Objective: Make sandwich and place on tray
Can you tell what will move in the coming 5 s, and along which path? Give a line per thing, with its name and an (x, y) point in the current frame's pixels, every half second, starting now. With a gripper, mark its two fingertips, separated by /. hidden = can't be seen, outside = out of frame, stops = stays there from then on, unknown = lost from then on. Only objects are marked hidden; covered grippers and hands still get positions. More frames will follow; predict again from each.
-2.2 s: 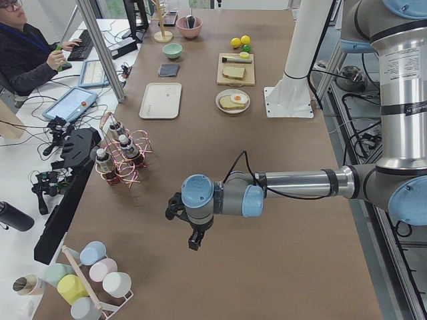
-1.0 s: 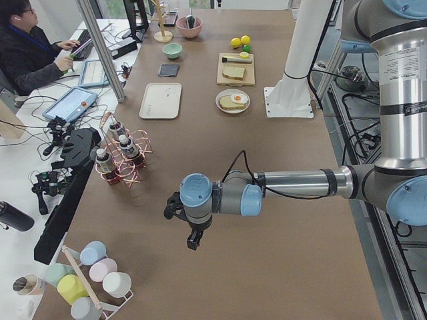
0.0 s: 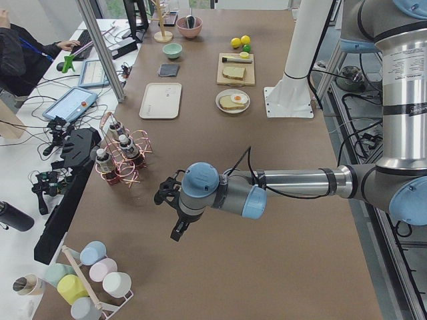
left gripper: (174, 241)/(177, 238) (167, 222)/(169, 219) (159, 203)/(162, 200) (181, 168)/(184, 166) (200, 142)/(202, 140) (209, 131)/(211, 130) (212, 130)/(214, 129) stops
right gripper: outside outside outside (210, 22)/(210, 20) (216, 43)/(217, 41) (221, 55)/(222, 53) (226, 62)/(226, 59) (230, 68)/(231, 65) (230, 66)/(231, 64) (228, 62)/(229, 60) (228, 68)/(228, 66)

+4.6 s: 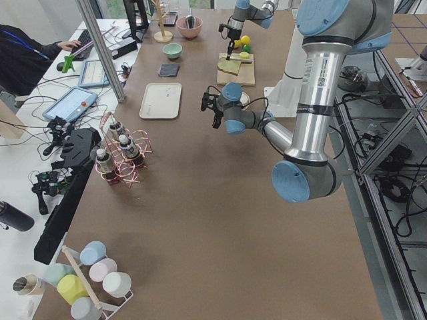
plain bread slice: (229, 66) (229, 76) (230, 86) (231, 93) (232, 96) (233, 97) (233, 97) hidden hidden hidden (233, 97)
left gripper: (215, 129)/(217, 127) (215, 129)/(217, 127) (215, 129)/(217, 127) (215, 129)/(217, 127) (215, 129)/(217, 127) (215, 129)/(217, 127) (214, 129)/(216, 127) (215, 122)/(217, 120) (218, 115)/(220, 113) (226, 115)/(227, 113) (231, 116)/(232, 113)
right gripper: (228, 61)/(228, 59) (228, 70)/(228, 68) (228, 80)/(229, 78) (228, 87)/(229, 85) (230, 89)/(230, 87) (228, 86)/(229, 84) (224, 81)/(226, 78) (211, 60)/(213, 58) (201, 42)/(202, 40) outside outside

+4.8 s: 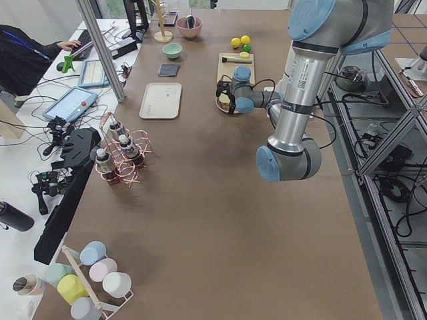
plain bread slice: (233, 97) (233, 97) (233, 97) (233, 97) (229, 96) (213, 93) (198, 89) (183, 86) (168, 85) (153, 83) (154, 87)
round white plate: (233, 101) (233, 101) (233, 101) (233, 101) (230, 100) (215, 96) (200, 92) (185, 90) (170, 88) (156, 87) (157, 91)
bread slice with fried egg: (233, 101) (233, 101) (233, 101) (233, 101) (230, 100) (215, 97) (199, 93) (184, 90) (170, 89) (156, 88) (156, 91)
left gripper: (230, 115)/(232, 113) (231, 116)/(232, 114) (232, 117)/(233, 115) (232, 118)/(234, 115) (229, 115)/(230, 113) (214, 111)/(215, 109) (199, 107)/(200, 105) (183, 103)/(185, 101) (168, 101)/(169, 100) (152, 99)/(153, 98) (153, 102)/(154, 100)

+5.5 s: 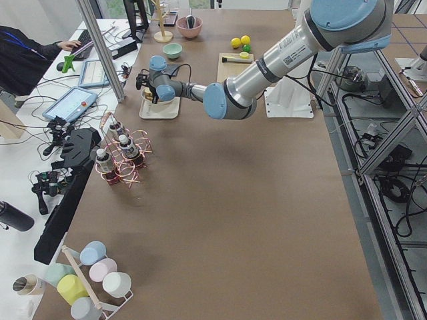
left gripper: (154, 104)/(155, 103) (157, 110)/(158, 108) (161, 123)/(162, 121) (165, 142)/(167, 139) (169, 160)/(172, 158) (176, 190)/(179, 188) (185, 227)/(187, 224) (193, 261)/(196, 257) (196, 263)/(198, 259) (197, 264)/(200, 260) (199, 260)/(201, 256)

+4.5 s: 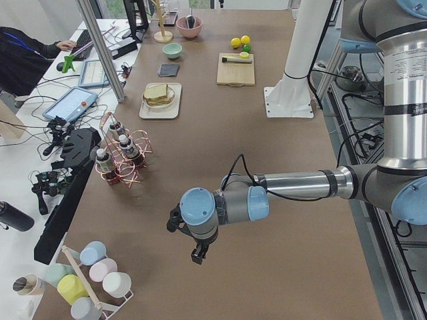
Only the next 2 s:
left gripper: (197, 264)/(199, 260) (199, 260)/(201, 256) (200, 256)/(203, 252) (203, 256)/(206, 252) (207, 259)/(209, 255)

